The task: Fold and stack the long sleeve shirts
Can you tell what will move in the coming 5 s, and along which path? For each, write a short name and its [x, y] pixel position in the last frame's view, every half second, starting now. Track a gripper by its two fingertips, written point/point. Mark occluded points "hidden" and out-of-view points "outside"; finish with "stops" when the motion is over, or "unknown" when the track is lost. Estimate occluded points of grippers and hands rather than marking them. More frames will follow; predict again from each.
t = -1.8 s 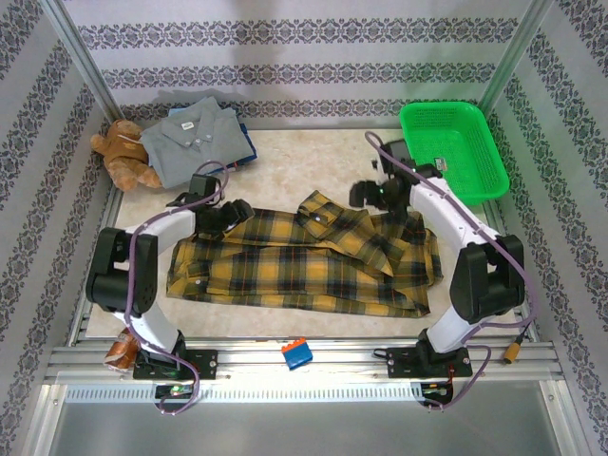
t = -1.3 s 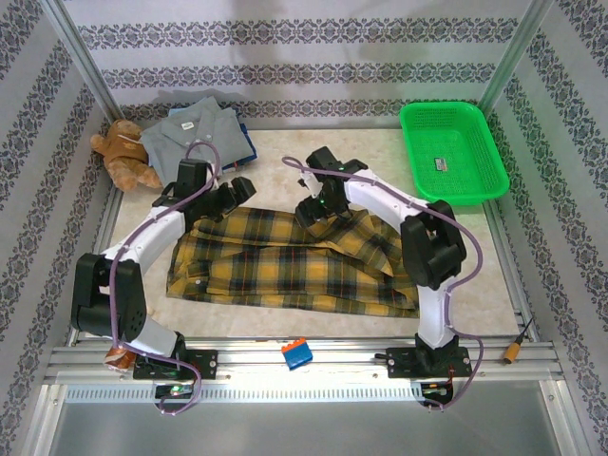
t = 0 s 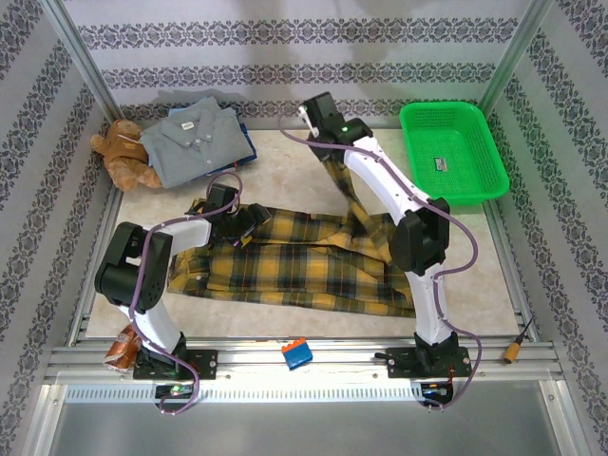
robot's left gripper: [250, 237]/[266, 220] [251, 226]/[267, 209] [252, 221]/[268, 204] [252, 219]/[268, 202] [250, 218]/[266, 202] [246, 220]/[262, 204] [226, 204]/[243, 184] [205, 214]/[223, 194] [202, 227]/[221, 207] [214, 226]/[235, 209] [223, 222]/[245, 207]
robot's right gripper: [329, 139]/[330, 138] [331, 128]/[331, 128] [335, 163]/[336, 163] [316, 221]/[317, 220] [283, 256]/[284, 256] [311, 233]/[312, 232] [297, 225]/[297, 225] [297, 217]/[298, 216] [306, 210]/[309, 204] [321, 175]/[339, 163] [298, 237]/[318, 228]

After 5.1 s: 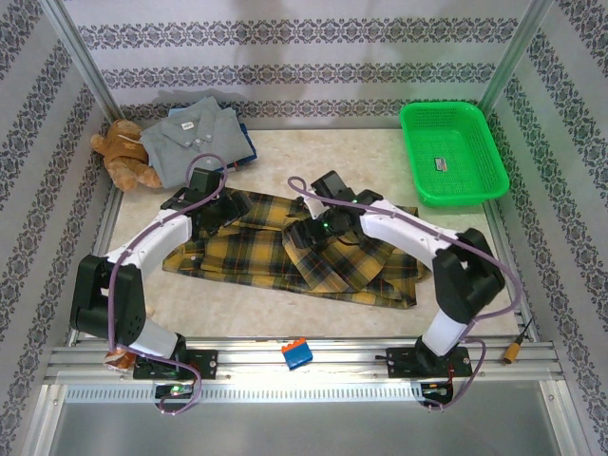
robot's left gripper: [224, 222]/[246, 207] [219, 231]/[241, 216] [215, 230]/[237, 215] [209, 230]/[231, 214] [205, 236]/[226, 219] [202, 237]/[222, 220] [197, 239]/[217, 222] [195, 236]/[215, 218] [197, 228]/[219, 211] [228, 238]/[249, 222] [247, 253]/[265, 235]
robot's right gripper: [296, 239]/[316, 231] [282, 231]/[301, 223] [273, 234]/[291, 228] [276, 238]/[297, 233] [272, 240]/[292, 234] [276, 243]/[295, 238] [276, 239]/[276, 239] [260, 240]/[261, 239] [291, 229]/[291, 229] [307, 274]/[308, 274] [317, 292]/[317, 292]

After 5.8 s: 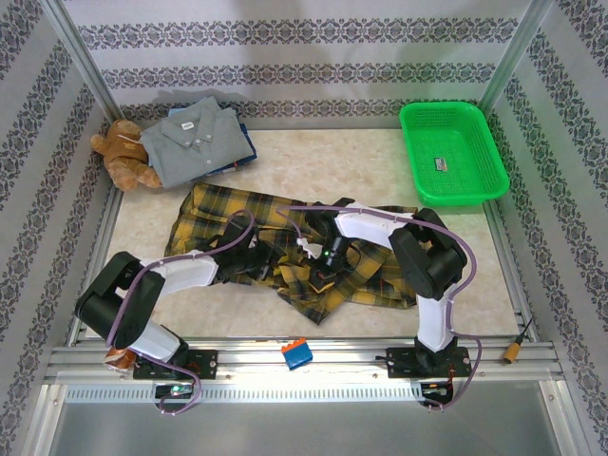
yellow and black plaid shirt: [299, 251] [299, 248] [298, 245] [297, 244] [297, 245] [297, 246] [296, 246] [296, 246] [295, 245] [295, 244] [290, 240]
robot's left gripper: [284, 264]/[287, 259] [278, 197]/[278, 196] [244, 180]/[245, 179] [226, 174]/[226, 174] [217, 175]/[218, 175] [207, 188]/[208, 188] [201, 201]/[202, 200] [196, 189]/[197, 189] [193, 185]/[199, 183] [164, 186]/[190, 174] [217, 204]/[236, 197]
robot's right gripper: [318, 291]/[319, 291] [323, 237]/[340, 234] [340, 224]/[365, 224] [332, 238]/[359, 238] [330, 253]/[356, 256] [328, 247]/[352, 251] [328, 245]/[351, 249] [328, 244]/[351, 249] [326, 242]/[349, 247] [330, 235]/[354, 240] [346, 240]/[366, 248]

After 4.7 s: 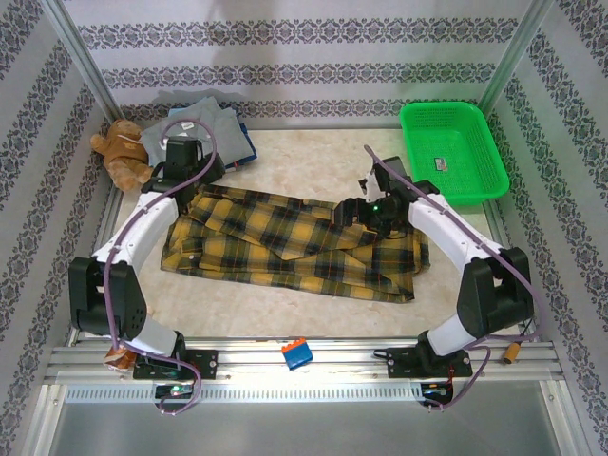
yellow and black plaid shirt: [295, 244] [287, 238] [279, 231] [276, 225] [289, 227] [294, 227] [301, 224] [314, 217] stops
robot's left gripper: [186, 173]/[211, 162] [218, 220]/[237, 212] [207, 244]/[225, 230] [231, 259]/[248, 244] [241, 258]/[259, 240] [213, 258]/[234, 247] [231, 279]/[249, 268] [239, 279]/[260, 265] [226, 297]/[248, 283] [231, 298]/[250, 286] [231, 299]/[249, 287]
robot's right gripper: [337, 222]/[362, 229] [349, 245]/[368, 253] [338, 202]/[357, 215] [323, 147]/[336, 163] [314, 141]/[331, 158] [279, 242]/[303, 248] [304, 258]/[327, 263] [322, 234]/[345, 240] [332, 271]/[356, 278] [342, 305]/[363, 314] [337, 309]/[356, 316]

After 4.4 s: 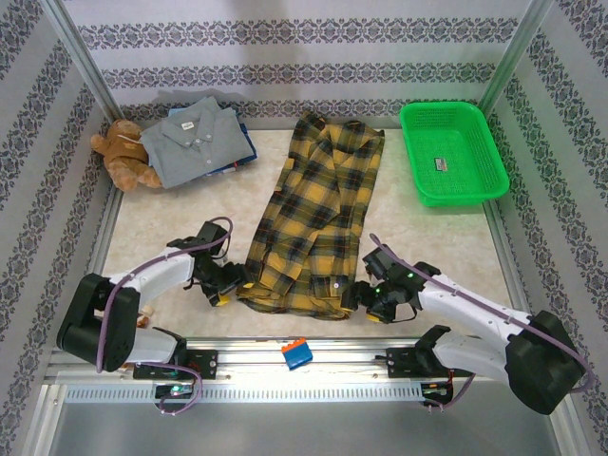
yellow and black plaid shirt: [313, 218] [313, 218] [313, 218] [315, 218] [317, 218] [318, 220] [324, 200] [326, 192] [326, 191] stops
robot's left gripper: [230, 298]/[250, 286] [231, 299]/[249, 287] [232, 298]/[248, 288] [246, 294]/[253, 289] [254, 292]/[254, 291] [249, 285]/[250, 285] [276, 219]/[277, 218] [285, 187]/[285, 187] [286, 182]/[286, 182] [286, 184]/[286, 183] [275, 183]/[290, 167]
robot's right gripper: [345, 307]/[366, 316] [337, 309]/[356, 317] [337, 311]/[355, 317] [339, 313]/[348, 316] [338, 316]/[339, 316] [339, 321]/[340, 321] [347, 251]/[347, 251] [366, 227]/[366, 228] [370, 215]/[371, 215] [370, 208]/[370, 208] [365, 191]/[375, 199]

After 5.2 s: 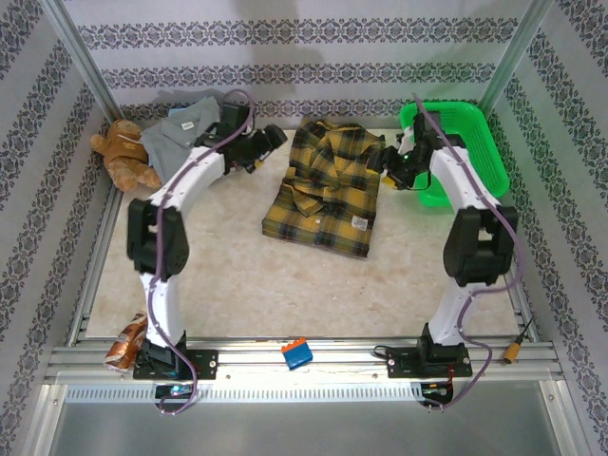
robot's left gripper: [262, 160]/[282, 142] [278, 204]/[280, 203] [296, 200]/[297, 199] [313, 169]/[317, 165] [288, 169]/[294, 161] [298, 211]/[302, 208] [317, 173]/[320, 168] [302, 155]/[306, 148] [288, 202]/[292, 196] [281, 213]/[286, 208] [277, 193]/[289, 179]
robot's right gripper: [369, 171]/[382, 181] [340, 217]/[340, 217] [334, 227]/[334, 227] [334, 226]/[334, 226] [332, 217]/[333, 217] [331, 216]/[332, 216] [333, 223]/[333, 223] [336, 210]/[343, 213] [342, 241]/[347, 243] [348, 252]/[352, 254] [318, 226]/[322, 228]

